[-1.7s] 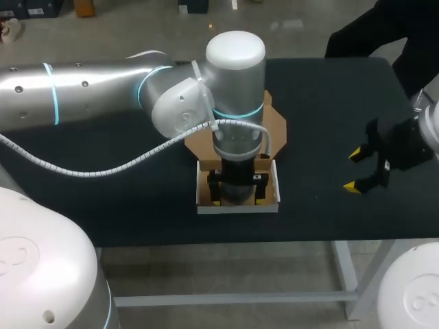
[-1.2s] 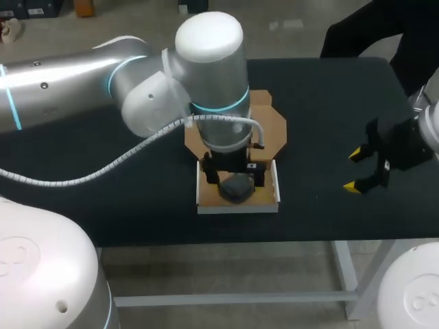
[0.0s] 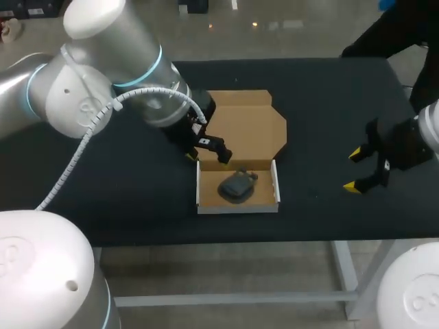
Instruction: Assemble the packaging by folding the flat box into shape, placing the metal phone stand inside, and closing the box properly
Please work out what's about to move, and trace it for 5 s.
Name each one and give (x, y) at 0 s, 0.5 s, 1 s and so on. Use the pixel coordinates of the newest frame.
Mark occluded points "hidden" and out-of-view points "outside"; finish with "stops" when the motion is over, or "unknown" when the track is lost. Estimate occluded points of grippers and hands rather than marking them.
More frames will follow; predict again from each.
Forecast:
robot's left gripper: (209, 158) (193, 150) (180, 140) (170, 131) (171, 128) (174, 127) (189, 127) (199, 130) (203, 133) stops
robot's right gripper: (353, 171) (349, 157) (343, 137) (336, 125) (329, 121) (318, 113) (314, 106) (308, 102) (303, 100) (300, 98) (299, 98)

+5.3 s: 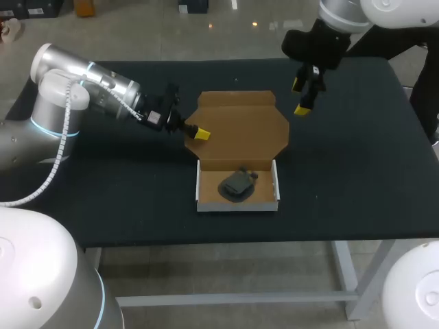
white cardboard box: (237, 151) (237, 153) (237, 154) (237, 157) (237, 159) (237, 161) stops
robot's left gripper: (204, 134) (204, 135) (203, 136) (204, 136) (202, 141) stops
robot's right gripper: (299, 98) (297, 97) (293, 93) (286, 91) (281, 90) (280, 89) (278, 89) (270, 85) (253, 83) (243, 93) (241, 102)

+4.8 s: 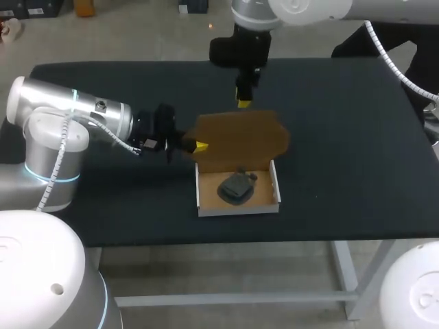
white cardboard box: (237, 162) (238, 165) (238, 167) (238, 169) (238, 168) (237, 168) (238, 167) (238, 166) (238, 167) (238, 168) (239, 174)
robot's right gripper: (242, 99) (240, 106) (241, 112) (242, 118) (240, 121) (239, 123) (236, 125) (235, 122) (241, 99) (248, 97) (259, 98)

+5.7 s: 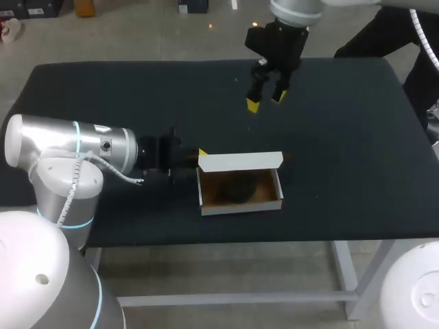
robot's left gripper: (204, 159) (203, 159) (204, 163) (205, 165) (205, 168) (205, 171) (205, 173) (206, 174) (205, 175) (198, 176) (180, 180)
robot's right gripper: (267, 102) (270, 104) (281, 112) (279, 121) (282, 137) (281, 150) (282, 160) (282, 165) (283, 170) stops

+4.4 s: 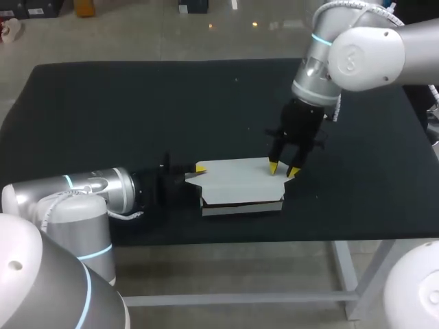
robot's left gripper: (201, 175) (184, 183) (165, 162) (172, 146) (172, 132) (176, 122) (176, 125) (181, 139) (184, 138) (188, 139) (188, 141)

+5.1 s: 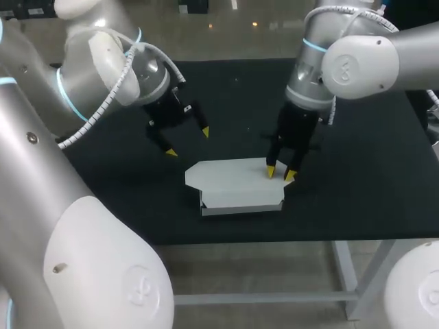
robot's left gripper: (188, 141) (193, 148) (195, 152) (198, 164) (200, 168) (201, 172) (201, 175) (201, 179) stops

